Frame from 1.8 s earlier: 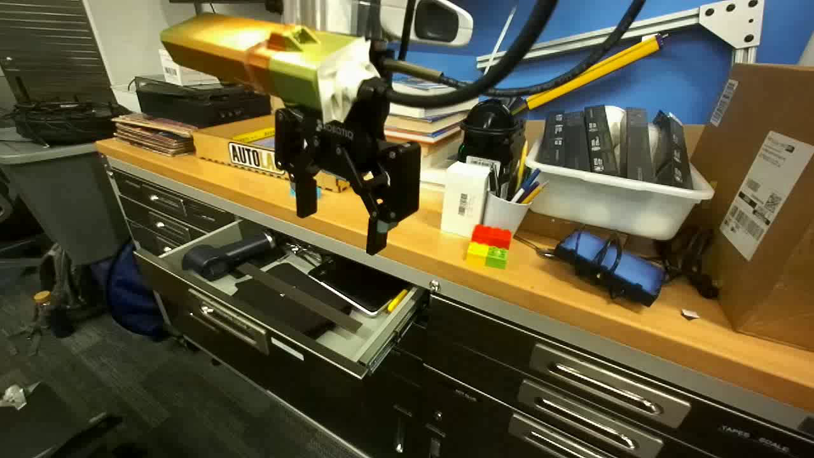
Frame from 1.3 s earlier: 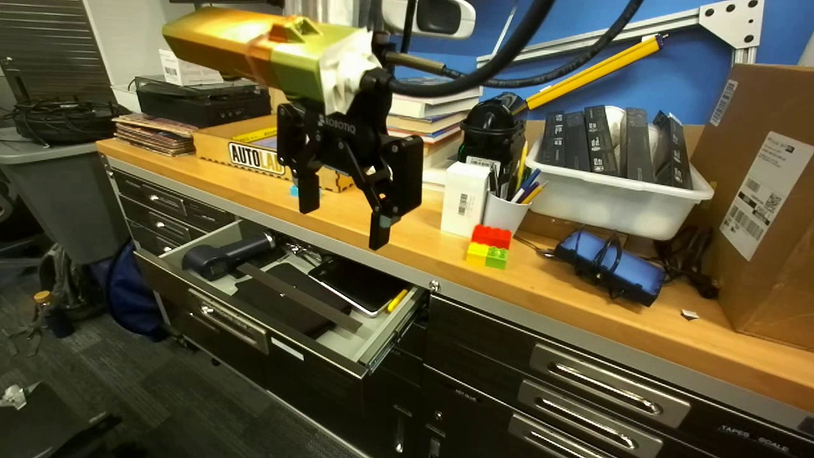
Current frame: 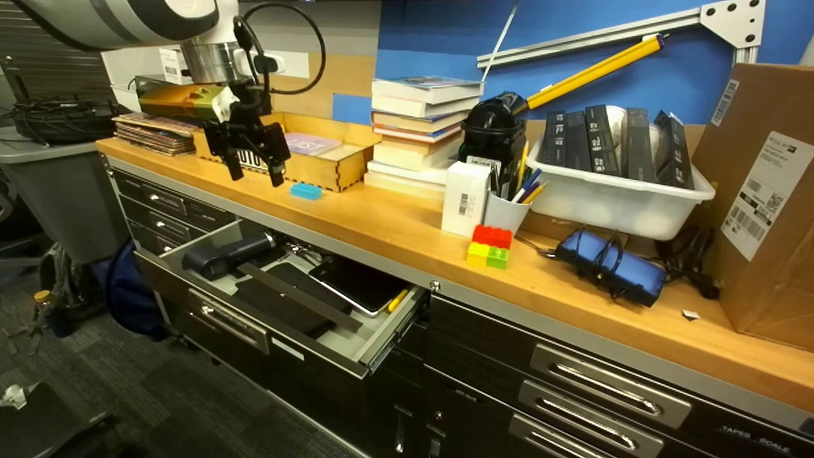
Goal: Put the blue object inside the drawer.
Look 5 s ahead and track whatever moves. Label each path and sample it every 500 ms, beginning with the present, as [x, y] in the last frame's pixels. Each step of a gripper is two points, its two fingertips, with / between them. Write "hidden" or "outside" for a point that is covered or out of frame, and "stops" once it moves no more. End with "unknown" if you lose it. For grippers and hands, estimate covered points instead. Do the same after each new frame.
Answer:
gripper: [280, 184]/[242, 179] [270, 188]/[238, 182] [275, 187]/[243, 181] [304, 171]/[277, 164] [304, 177]/[278, 170] stops

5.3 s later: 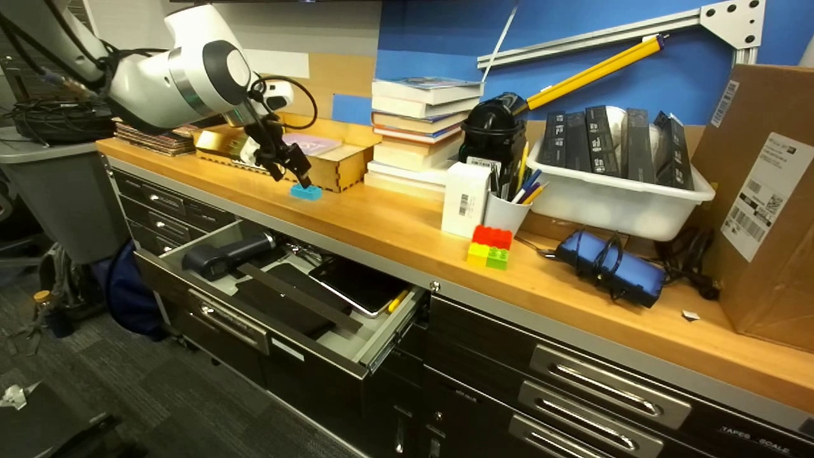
blue toy block: [305, 192] [305, 192] [305, 192] [305, 192] [302, 195] [295, 202] [278, 227] [280, 254] [282, 281] stops
gripper: [307, 185]/[281, 179] [312, 187]/[285, 183] [318, 185]/[290, 184] [319, 190]/[292, 189] [317, 189]/[297, 188] [311, 199]/[290, 198] [293, 227]/[270, 226] [296, 249]/[274, 248] [291, 261]/[263, 258] [265, 286]/[238, 276] [237, 306]/[208, 295]

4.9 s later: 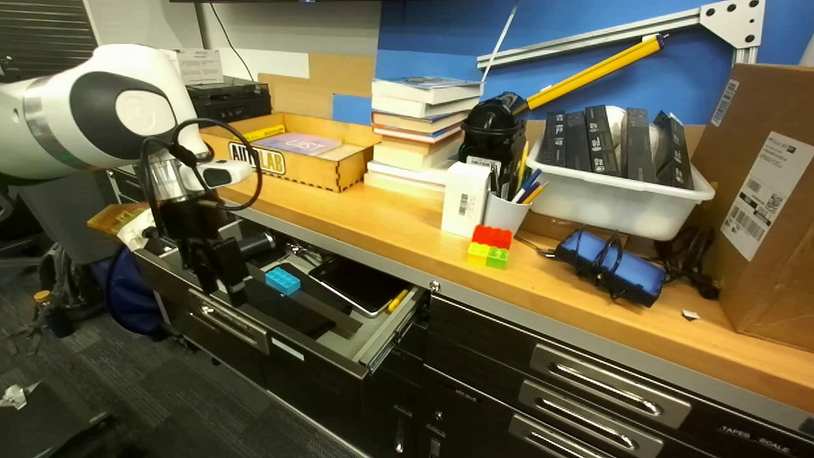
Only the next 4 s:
blue toy block: [282, 281] [282, 281] [293, 274] [306, 265] [319, 256] hidden hidden hidden hidden
black metal drawer: [285, 294] [285, 294] [296, 287] [309, 279] [323, 270] [338, 260] [346, 254] stops
gripper: [241, 303]/[214, 292] [230, 320]/[199, 308] [234, 326]/[202, 315] [257, 307]/[227, 297] [277, 288]/[251, 279] [295, 269]/[270, 265] [299, 258]/[277, 254] [297, 249]/[275, 245] [271, 230]/[243, 224]

